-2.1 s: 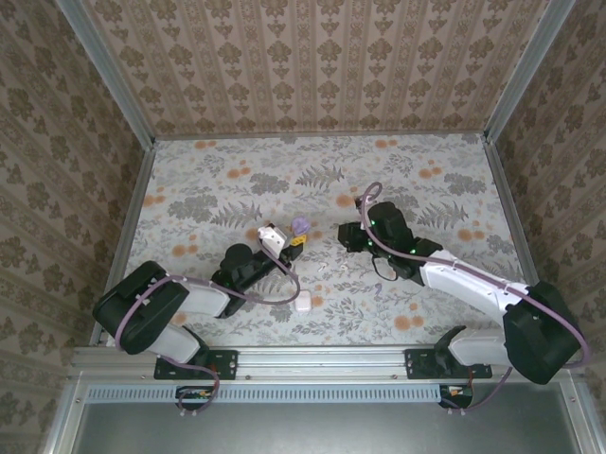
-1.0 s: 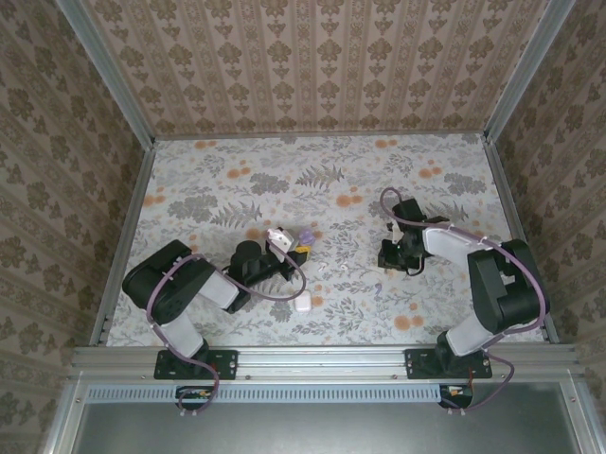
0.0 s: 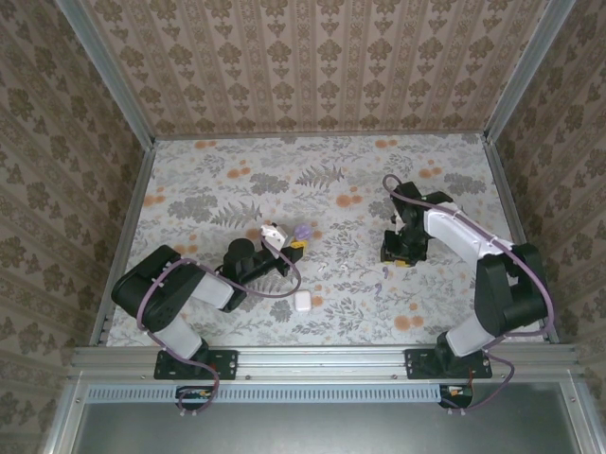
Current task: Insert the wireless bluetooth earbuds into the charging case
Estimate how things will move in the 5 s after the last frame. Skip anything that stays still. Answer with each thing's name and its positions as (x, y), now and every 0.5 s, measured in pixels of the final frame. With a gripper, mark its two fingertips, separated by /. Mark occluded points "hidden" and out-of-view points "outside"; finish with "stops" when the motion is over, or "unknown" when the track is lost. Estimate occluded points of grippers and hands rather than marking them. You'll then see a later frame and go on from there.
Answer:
purple earbud: (385, 272) (385, 272) (385, 272) hidden hidden hidden (321, 233) (315, 232) stops
robot's right gripper: (386, 262)/(396, 264) (382, 266)/(391, 268) (379, 271)/(388, 272) (382, 271)/(387, 272) (364, 250)/(368, 251) (339, 232)/(342, 230) (322, 235)/(324, 232) (315, 235)/(317, 232) (314, 232)/(317, 230) stops

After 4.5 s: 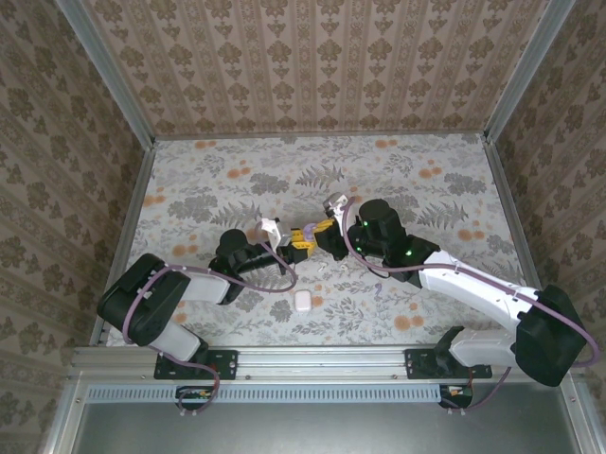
robot's right gripper: (313, 232)/(315, 229) (310, 234)/(313, 231) (311, 236)/(314, 232) (310, 238)/(316, 231) (308, 239)/(317, 228) (305, 236)/(318, 221) (304, 232)/(318, 217) (319, 215)/(331, 206) (324, 220)/(336, 214) (323, 223)/(335, 219) (320, 224)/(332, 220)

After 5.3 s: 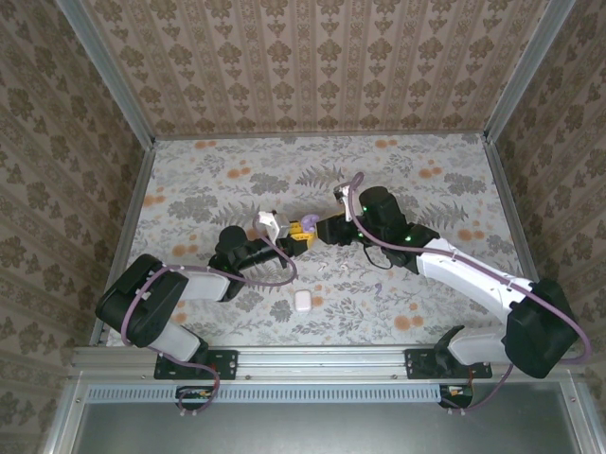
purple charging case: (310, 223) (310, 223) (311, 223) (310, 222) (309, 222) (309, 221) (308, 220) (308, 221) (309, 224) (317, 242) (324, 264)
purple earbud: (311, 226) (311, 226) (312, 226) (311, 225) (310, 225) (309, 224) (309, 223) hidden hidden (317, 245) (324, 267)
robot's left gripper: (312, 230)/(314, 234) (311, 229)/(314, 234) (312, 229)/(314, 233) (312, 229)/(314, 233) (312, 229)/(314, 233) (311, 228)/(313, 232) (311, 227)/(313, 231) (312, 227)/(314, 231) (312, 227)/(314, 231) (317, 247)/(318, 252) (323, 271)/(324, 276)
robot's right gripper: (316, 226)/(327, 221) (319, 227)/(331, 222) (321, 231)/(328, 228) (314, 232)/(318, 233) (314, 231)/(316, 231) (312, 228)/(314, 228) (310, 226)/(312, 227) (308, 224)/(310, 224) (309, 225)/(313, 226) (354, 245)/(362, 247) (381, 283)/(392, 286)

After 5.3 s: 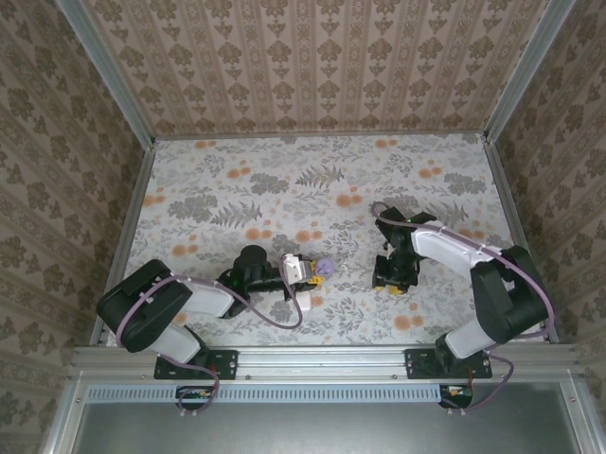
purple charging case: (324, 268) (322, 268) (321, 268) (324, 267) (335, 256) (339, 247) (339, 245) (339, 242) (338, 241) (329, 250) (319, 246)
purple earbud: (324, 270) (322, 270) (321, 270) (325, 270) (337, 259) (341, 250) (341, 248) (341, 245) (340, 244) (331, 253) (321, 249)
purple earbud: (378, 288) (378, 288) (379, 288) hidden hidden hidden hidden (344, 240) (344, 239) hidden hidden
robot's left gripper: (322, 271)/(323, 277) (320, 271)/(321, 276) (319, 271)/(320, 276) (321, 271)/(322, 276) (335, 260)/(336, 265) (338, 252)/(340, 256) (338, 250)/(340, 254) (340, 248)/(342, 252) (339, 248)/(341, 251) (328, 256)/(330, 259) (319, 253)/(322, 257)
robot's right gripper: (379, 289)/(390, 292) (373, 285)/(383, 287) (376, 287)/(382, 288) (373, 271)/(379, 271) (365, 252)/(369, 252) (357, 244)/(362, 243) (350, 244)/(354, 243) (346, 242)/(350, 240) (346, 238)/(351, 236) (351, 249)/(356, 247) (355, 268)/(359, 266)

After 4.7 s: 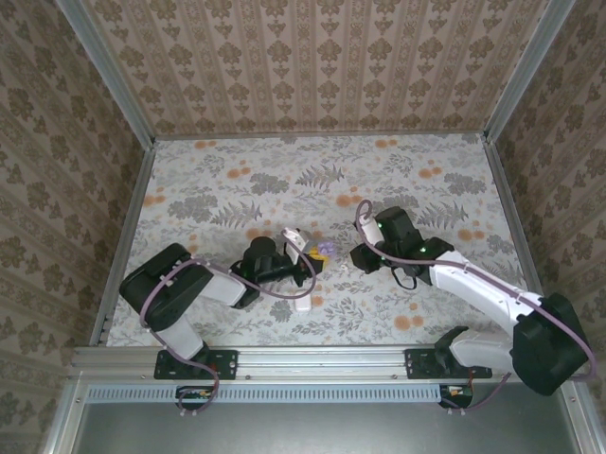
purple charging case: (326, 249) (315, 245) (314, 246) (312, 246) (310, 247) (309, 247) (308, 249) (312, 251) (320, 249) (325, 246) (324, 244)
purple earbud: (328, 252) (317, 248) (315, 248) (314, 249) (312, 250) (311, 250) (310, 252) (314, 254) (322, 252) (326, 248) (325, 246)
purple earbud: hidden hidden hidden hidden (364, 294) (364, 294) (364, 292) (361, 286) hidden (332, 235) (328, 237)
robot's left gripper: (325, 255)/(327, 258) (316, 250)/(318, 254) (313, 252)/(315, 256) (311, 252)/(314, 255) (309, 253)/(312, 256) (307, 253)/(310, 256) (306, 253)/(309, 257) (310, 260)/(313, 263) (321, 254)/(323, 258) (326, 252)/(328, 256) (326, 250)/(329, 253)
robot's right gripper: (353, 255)/(357, 253) (357, 275)/(361, 274) (361, 292)/(366, 290) (359, 285)/(369, 282) (363, 288)/(374, 287) (360, 294)/(371, 293) (362, 294)/(368, 293) (357, 273)/(363, 272) (345, 247)/(350, 245) (332, 236)/(336, 233) (329, 238)/(333, 235)

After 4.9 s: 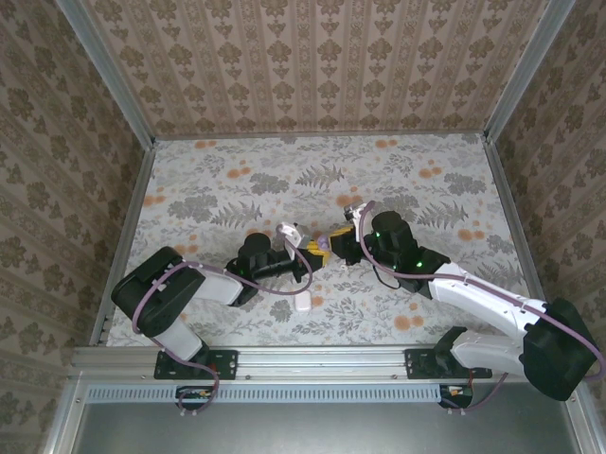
robot's right gripper: (329, 237)/(333, 235) (329, 239)/(333, 237) (328, 240)/(332, 237) (327, 241)/(331, 239) (324, 246)/(333, 240) (327, 240)/(340, 232) (333, 239)/(346, 235) (328, 248)/(343, 246) (329, 246)/(343, 244) (332, 243)/(345, 242) (332, 240)/(346, 239)

